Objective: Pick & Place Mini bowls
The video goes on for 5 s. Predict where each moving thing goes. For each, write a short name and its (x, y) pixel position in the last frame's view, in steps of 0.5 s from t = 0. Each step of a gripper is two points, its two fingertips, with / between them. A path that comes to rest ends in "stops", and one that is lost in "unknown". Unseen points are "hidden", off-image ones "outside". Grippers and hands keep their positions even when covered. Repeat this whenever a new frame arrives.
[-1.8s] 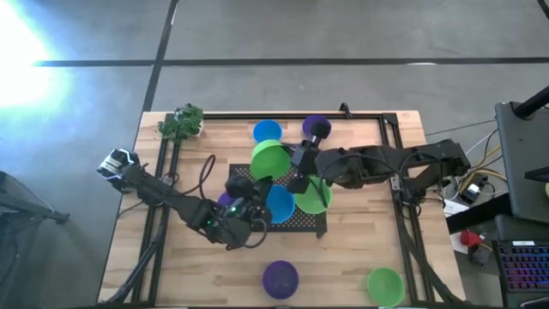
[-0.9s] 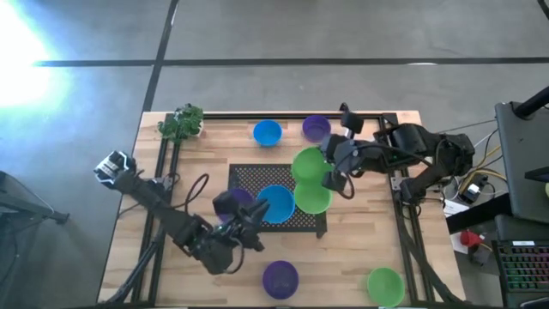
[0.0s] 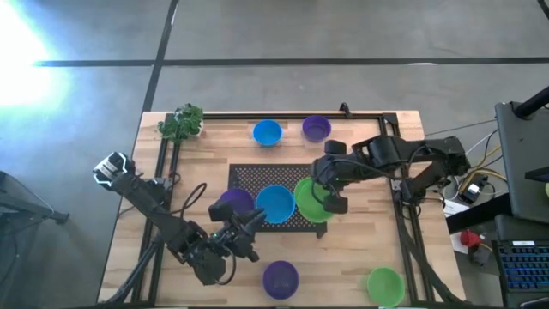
robot's right gripper: (318, 181)/(318, 181) (316, 177)/(316, 177) (317, 178)/(317, 178) (317, 178)/(317, 177) (316, 178)/(317, 171) (316, 178)/(316, 172) (317, 176)/(317, 172) (314, 177)/(314, 173) (312, 175)/(312, 171) stops

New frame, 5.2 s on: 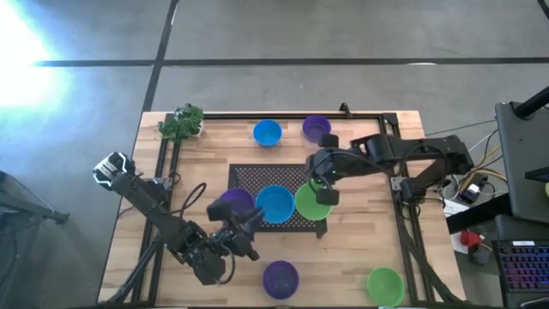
robot's left gripper: (261, 206)/(264, 211) (244, 182)/(248, 186) (227, 147)/(232, 151) (235, 137)/(239, 141) stops
robot's right gripper: (309, 174)/(309, 170) (327, 143)/(328, 139) (336, 117)/(338, 114) (333, 109)/(335, 106) (333, 110)/(335, 108) (333, 114)/(335, 112) (329, 120)/(331, 118) (329, 124)/(331, 122) stops

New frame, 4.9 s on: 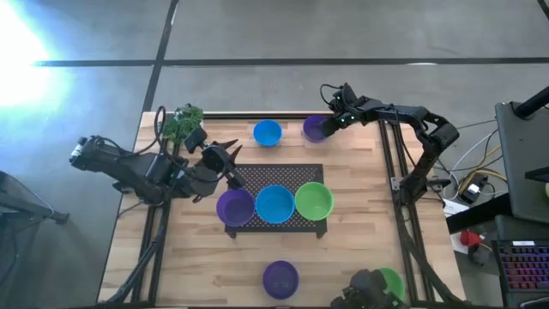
purple bowl: (317, 129) (318, 129) (314, 123) (308, 116) (303, 108) (296, 110) stops
robot's left gripper: (237, 139)/(241, 144) (237, 139)/(241, 144) (237, 139)/(241, 144) (237, 139)/(241, 144) (240, 133)/(244, 137) (260, 118)/(263, 122) (278, 113)/(281, 117) (276, 103)/(280, 106) (276, 102)/(278, 104) stops
robot's right gripper: (328, 125)/(330, 124) (328, 125)/(329, 124) (327, 119)/(327, 119) (328, 102)/(328, 102) (317, 93)/(317, 92) (308, 95)/(308, 95) (307, 96)/(307, 95) (307, 96)/(307, 96) (305, 99)/(305, 99) stops

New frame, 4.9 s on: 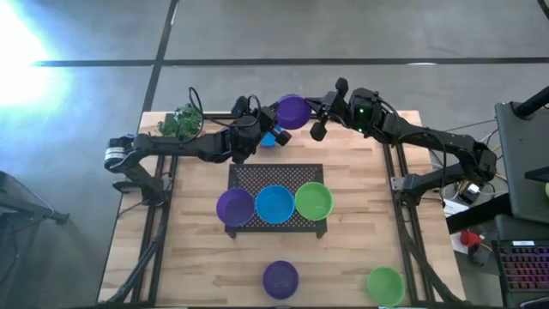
purple bowl: (293, 112) (291, 112) (285, 110) (268, 110) (246, 131) (241, 161) (236, 191) (235, 204) stops
robot's left gripper: (276, 103)/(276, 103) (275, 103)/(275, 103) (270, 100)/(270, 100) (250, 97)/(250, 97) (230, 116)/(230, 116) (232, 150)/(232, 150) (233, 179)/(233, 179) (236, 186)/(236, 186) (237, 184)/(237, 187) (240, 172)/(240, 176) (236, 139)/(237, 143)
robot's right gripper: (304, 101)/(304, 101) (303, 102)/(304, 100) (302, 106)/(306, 98) (306, 115)/(310, 105) (312, 119)/(316, 108) (312, 120)/(316, 109) (312, 120)/(316, 110) (312, 120)/(316, 110) (312, 120)/(316, 110) (312, 120)/(316, 110) (313, 123)/(316, 114)

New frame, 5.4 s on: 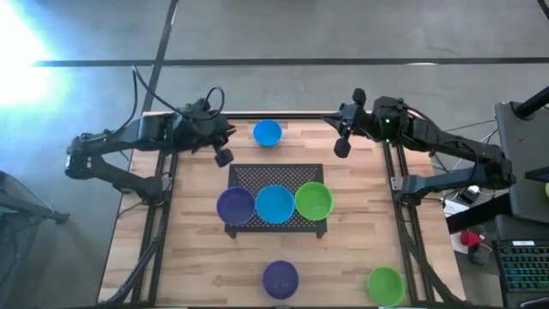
robot's left gripper: (233, 127)/(235, 130) (232, 124)/(232, 124) (234, 128)/(234, 128) (234, 128)/(234, 128) (234, 128)/(234, 128) (235, 128)/(235, 128) (236, 127)/(236, 127) (236, 127)/(236, 127) (241, 142)/(241, 142) stops
robot's right gripper: (321, 117)/(321, 117) (337, 134)/(337, 134) (339, 163)/(339, 163) (356, 196)/(356, 196) (374, 227)/(374, 227) (379, 243)/(379, 243) (375, 245)/(375, 244) (380, 255)/(378, 248) (380, 262)/(379, 256) (373, 273)/(372, 267) (374, 275)/(372, 270)

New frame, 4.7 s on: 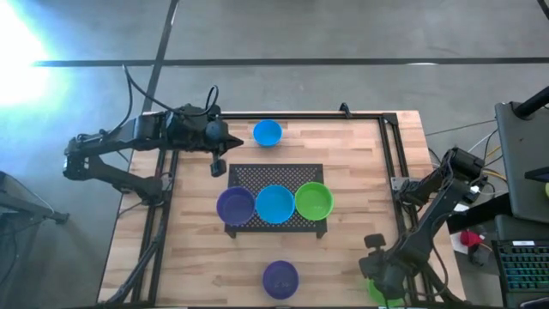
green bowl: (386, 287) (386, 288) (383, 291) (378, 282) (373, 274) (362, 250) (341, 210) (320, 197) (317, 196) stops
robot's right gripper: (373, 274)/(371, 269) (374, 275)/(372, 270) (369, 280)/(368, 277) (367, 278)/(366, 278) (360, 267)/(360, 267) (353, 240)/(353, 240) (337, 189)/(337, 189) (319, 185)/(319, 185) (317, 179)/(317, 179) (316, 182)/(316, 176) (321, 169)/(322, 162)

